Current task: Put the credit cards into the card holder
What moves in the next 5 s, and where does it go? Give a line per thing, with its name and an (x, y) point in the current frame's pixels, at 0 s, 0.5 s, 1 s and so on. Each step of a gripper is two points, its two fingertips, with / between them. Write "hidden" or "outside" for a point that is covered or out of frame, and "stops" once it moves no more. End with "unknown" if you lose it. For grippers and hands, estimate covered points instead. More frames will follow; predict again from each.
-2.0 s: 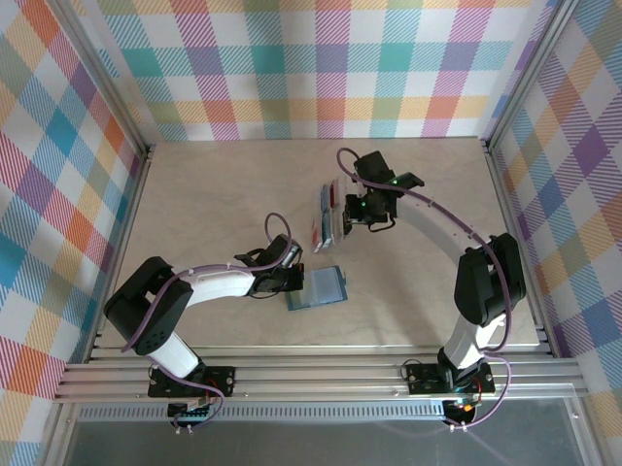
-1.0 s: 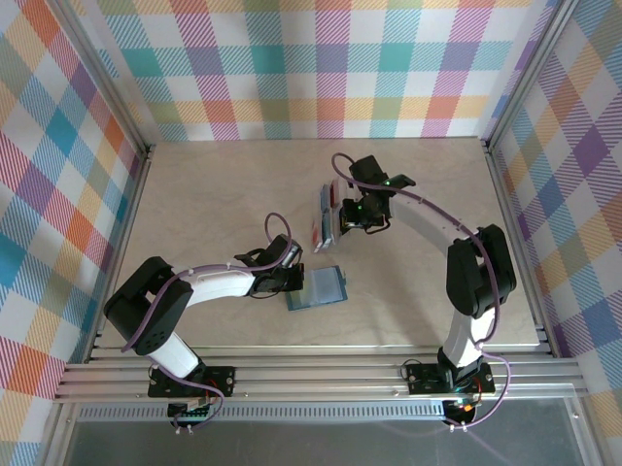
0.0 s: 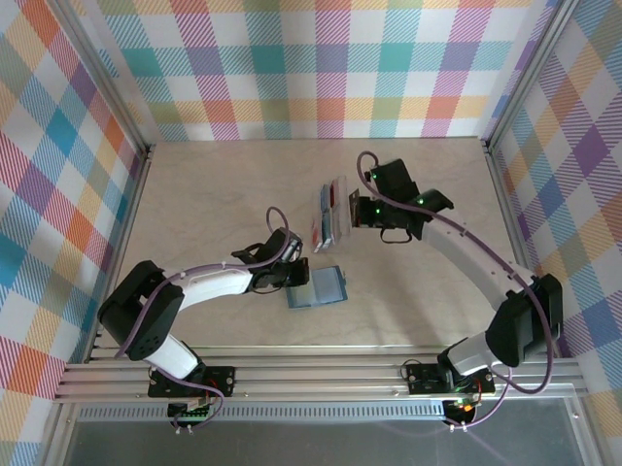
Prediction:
black credit card: (355, 208) (335, 252) (326, 283) (324, 289) (319, 290) (315, 288) (313, 285) (310, 286) (307, 287) (304, 289) (303, 292)
robot's left gripper: (306, 275)/(306, 275) (302, 271)/(304, 271) (296, 284)/(298, 284) (291, 289)/(292, 289) stops
robot's right gripper: (358, 214)/(358, 214) (342, 257)/(343, 257) (333, 288)/(333, 288) (329, 293)/(329, 293) (327, 295)/(327, 295) (322, 291)/(322, 291) (319, 288)/(319, 288) (317, 291)/(317, 291) (314, 292)/(314, 292) (307, 293)/(307, 293) (306, 298)/(312, 300)

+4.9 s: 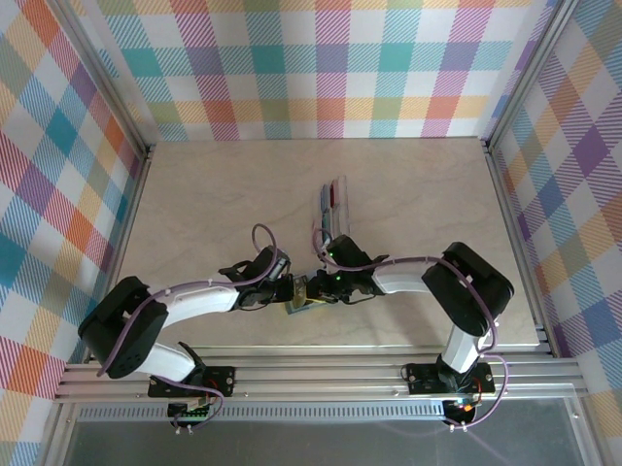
blue card holder wallet: (312, 287) (320, 290) (323, 291) (326, 292) (329, 292) (330, 292) (331, 292) (331, 292) (332, 290) (332, 292) (325, 306)
black credit card: (302, 291) (307, 294) (309, 294) (312, 294) (314, 294) (315, 293) (316, 292) (316, 292) (317, 292) (316, 293) (310, 300)
robot's right gripper: (306, 297)/(309, 298) (306, 299)/(318, 300) (307, 299)/(323, 300) (305, 299)/(321, 297) (308, 297)/(325, 293) (325, 274)/(334, 271) (333, 278)/(346, 274) (335, 280)/(339, 279) (327, 274)/(328, 274) (309, 287)/(323, 285) (312, 283)/(331, 279)

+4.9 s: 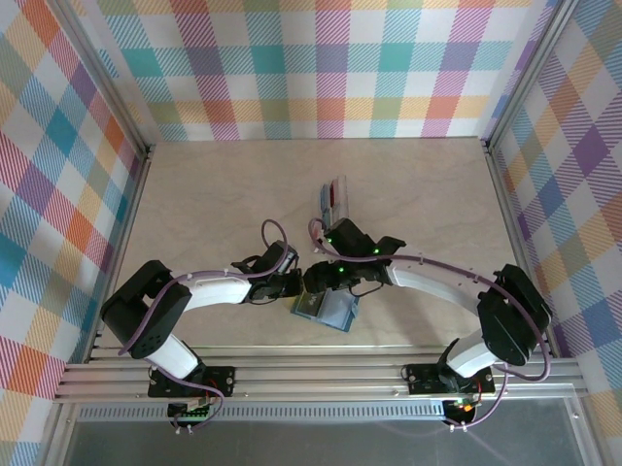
robot's left gripper: (299, 286)/(301, 286) (299, 286)/(301, 286) (299, 286)/(301, 285) (299, 286)/(301, 286) (299, 286)/(301, 286) (295, 285)/(298, 284) (274, 289)/(284, 285) (295, 286)/(308, 285) (295, 293)/(305, 293) stops
robot's right gripper: (308, 285)/(326, 282) (327, 291)/(342, 288) (335, 303)/(347, 301) (333, 298)/(333, 298) (313, 288)/(316, 288) (297, 279)/(304, 278) (292, 263)/(299, 262) (344, 315)/(345, 314) (347, 298)/(350, 297) (332, 247)/(345, 246) (326, 222)/(338, 221)

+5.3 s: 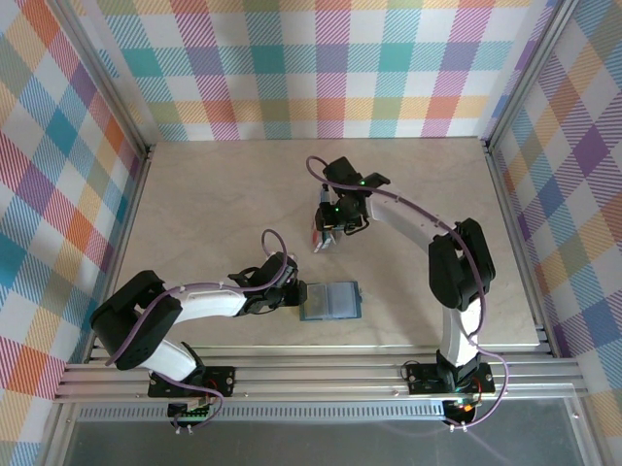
black credit card: hidden hidden (326, 225) (328, 224) (331, 223) (343, 217) (344, 245) (337, 291) (334, 297) stops
robot's right gripper: (322, 227)/(334, 226) (320, 228)/(332, 228) (320, 225)/(329, 225) (324, 224)/(328, 224) (332, 219)/(333, 219) (347, 214)/(347, 214) (345, 261)/(345, 261) (343, 293)/(343, 293) (340, 299)/(340, 299) stops

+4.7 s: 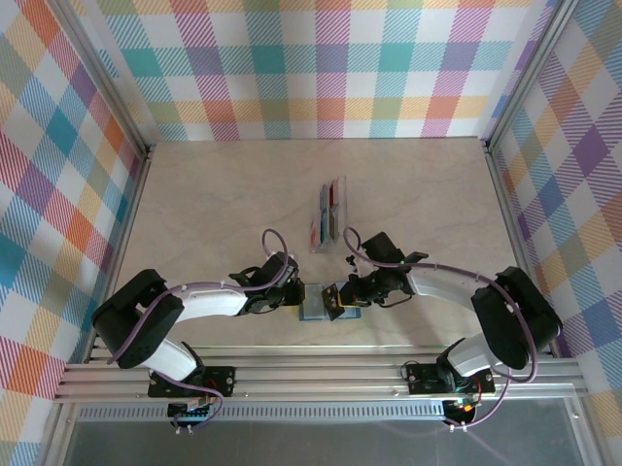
black credit card: (332, 302) (331, 299) (326, 301) (320, 302) (316, 304) (312, 299) (310, 295) (311, 295) (313, 297) (317, 299) (319, 299)
robot's right gripper: (340, 303)/(340, 303) (337, 300)/(337, 300) (333, 299)/(334, 299) (325, 304)/(325, 304) (324, 308)/(324, 308) (323, 302)/(323, 302) (321, 294)/(321, 294) (319, 297)/(319, 297) (321, 298)/(322, 298) (326, 302)/(327, 302) (328, 300)/(329, 300)

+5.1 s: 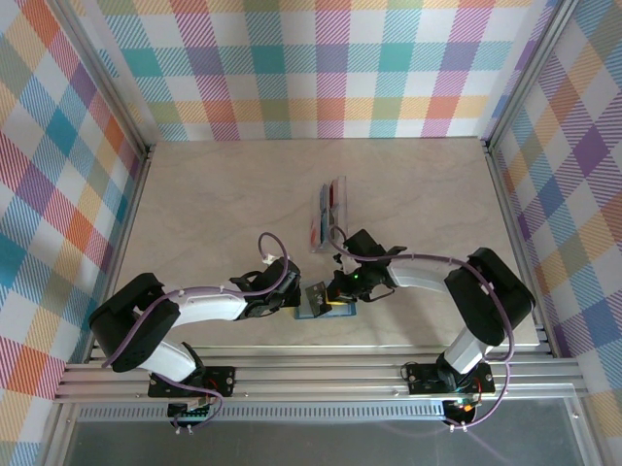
robot's right gripper: (329, 300)/(329, 300) (329, 297)/(329, 298) (321, 299)/(321, 299) (316, 298)/(324, 299) (327, 283)/(337, 282) (331, 288)/(345, 286) (336, 290)/(338, 290) (320, 292)/(321, 292) (317, 304)/(329, 302) (332, 284)/(343, 282) (334, 287)/(346, 285)

